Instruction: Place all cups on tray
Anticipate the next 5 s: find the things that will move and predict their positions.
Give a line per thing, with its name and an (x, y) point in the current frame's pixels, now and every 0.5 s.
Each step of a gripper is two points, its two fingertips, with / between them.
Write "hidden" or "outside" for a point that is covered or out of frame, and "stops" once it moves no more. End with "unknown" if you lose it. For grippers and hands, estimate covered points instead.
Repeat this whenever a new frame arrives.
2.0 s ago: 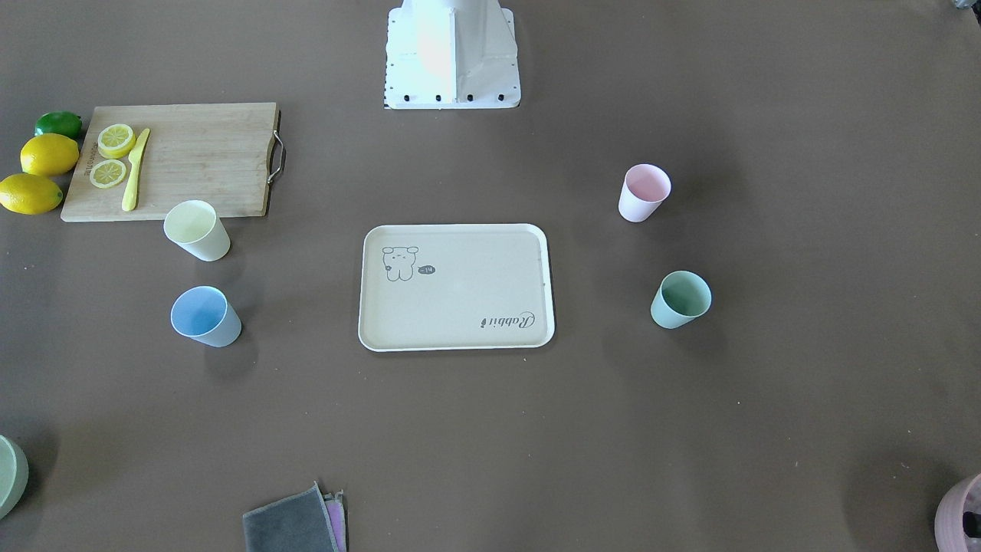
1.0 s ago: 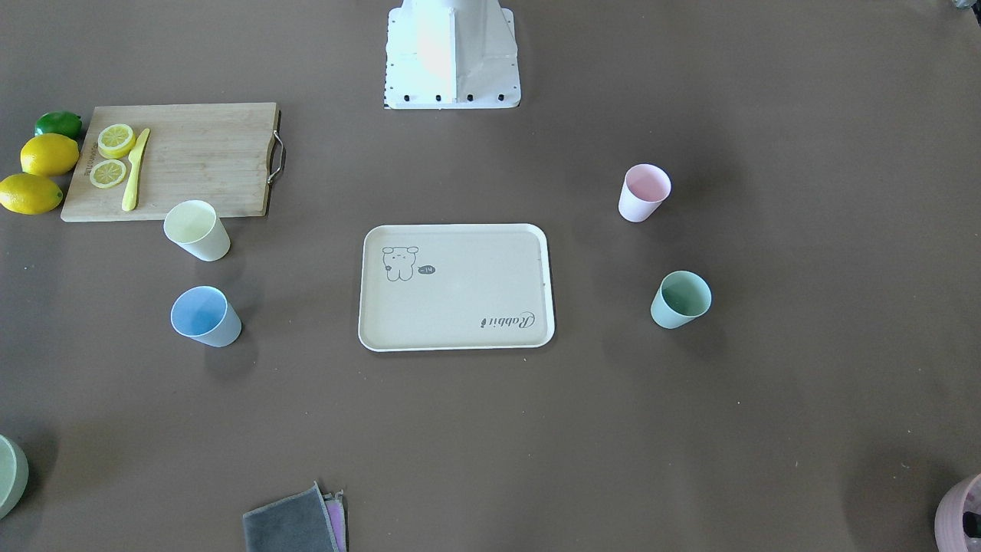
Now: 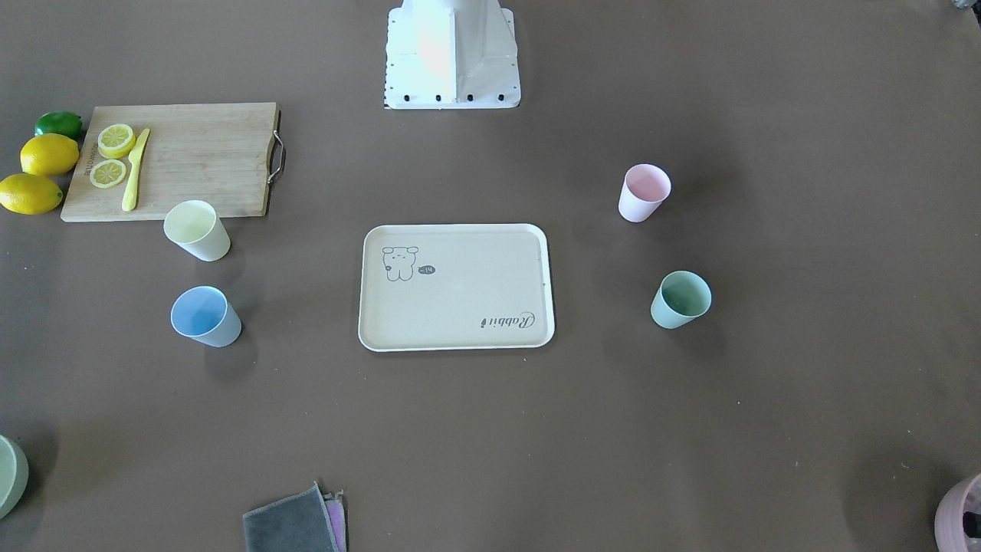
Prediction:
robot's left gripper: outside outside outside outside outside outside/(950, 230) (896, 253)/(844, 241) (787, 238)/(735, 228) (716, 202)/(668, 194) (687, 194)/(645, 187) (661, 202)/(651, 200)
robot's right gripper: outside outside outside outside outside outside outside outside (33, 249)/outside (63, 256)/(4, 262) (73, 259)/(13, 265)

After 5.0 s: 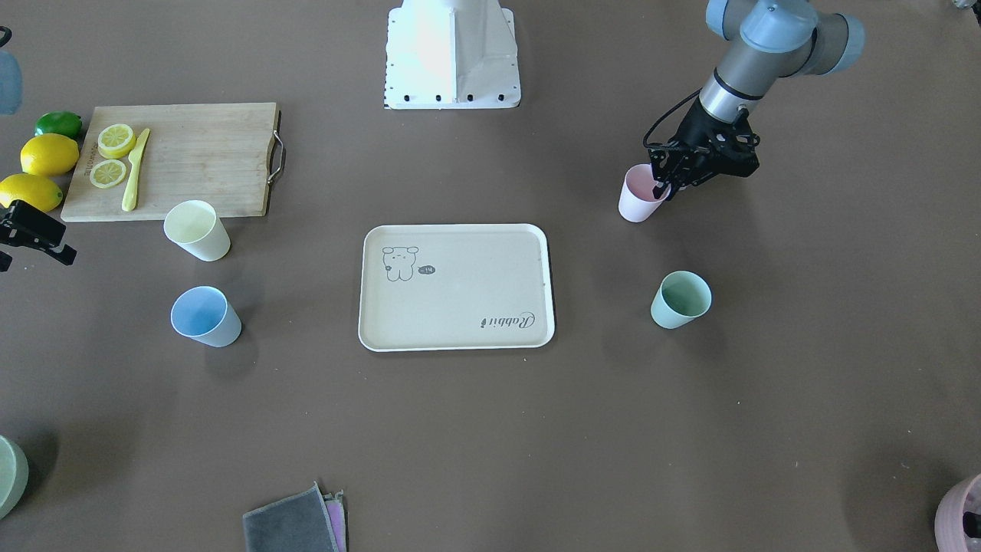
pink cup: (644, 193) (613, 193) (582, 192) (554, 194) (538, 207) (521, 220) (517, 234) (520, 241) stops
cream cup: (196, 230) (196, 230) (196, 230) (196, 230) (196, 230) (196, 230) (196, 230) (197, 231) (200, 234) (252, 240) (319, 247)
robot's left gripper: (663, 202)/(651, 200) (648, 194)/(646, 194) (595, 201)/(594, 201) (574, 201)/(572, 201) (565, 221)/(563, 221) (538, 231)/(536, 231) (536, 243)/(534, 243) (538, 246)/(537, 246) (547, 245)/(519, 246) (574, 242)/(520, 239) (687, 269)/(629, 259)
robot's right gripper: (72, 259)/(12, 265) (101, 260)/(41, 267) (148, 251)/(90, 257) (176, 233)/(120, 241) (191, 221)/(136, 229) (192, 220)/(138, 228) (194, 221)/(141, 229) (191, 230)/(169, 234) (183, 238)/(181, 238) (205, 243)/(203, 243) (302, 250)/(300, 251)

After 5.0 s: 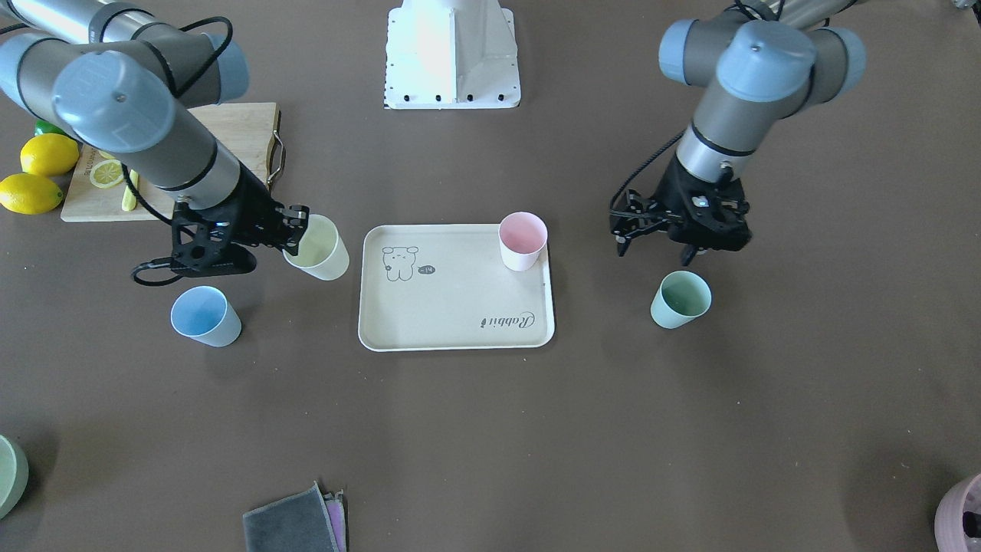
cream cup: (316, 247) (376, 245) (394, 242) stops
green cup: (681, 299) (681, 299) (681, 299) (681, 299) (681, 299) (681, 299) (657, 298) (631, 296) (604, 294) (566, 285) (553, 280)
robot's left gripper: (678, 267)/(620, 257) (771, 305)/(709, 294) (767, 340)/(709, 329) (757, 337)/(700, 325) (735, 320)/(681, 310) (704, 313)/(679, 308) (684, 317)/(682, 317) (645, 314)/(643, 314) (620, 305)/(618, 304) (583, 293)/(581, 293) (568, 288)/(566, 288)
robot's right gripper: (296, 250)/(294, 251) (362, 248)/(360, 248) (376, 242)/(375, 242) (380, 246)/(365, 246) (368, 258)/(317, 258) (303, 280)/(241, 278) (168, 307)/(100, 309) (120, 320)/(52, 322) (191, 313)/(130, 312) (207, 315)/(151, 315) (200, 316)/(185, 316)

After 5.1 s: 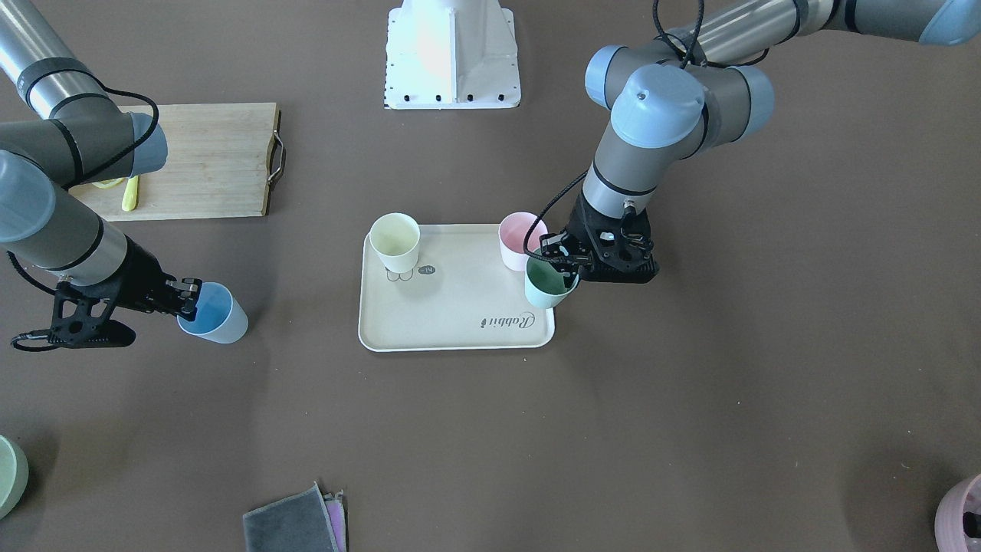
green cup: (550, 279) (530, 276) (523, 284) (519, 292) stops
blue cup: (212, 311) (207, 307) (261, 294) (324, 280) (358, 279) (372, 286) (386, 294) (394, 297) stops
robot's left gripper: (566, 288)/(564, 287) (547, 284)/(545, 284) (532, 299)/(530, 299) (558, 309)/(524, 307) (657, 322)/(595, 310) (739, 336)/(673, 322) (763, 339)/(694, 327) (806, 342)/(735, 330) (914, 340)/(839, 320) outside/(946, 285) outside
robot's right gripper: (196, 315)/(188, 315) (185, 311)/(183, 311) (218, 301)/(216, 301) (301, 283)/(299, 283) (360, 281)/(358, 281) (377, 301)/(374, 301) (390, 312)/(352, 313) (317, 332)/(254, 333) (145, 344)/(79, 345) (1, 320)/outside outside

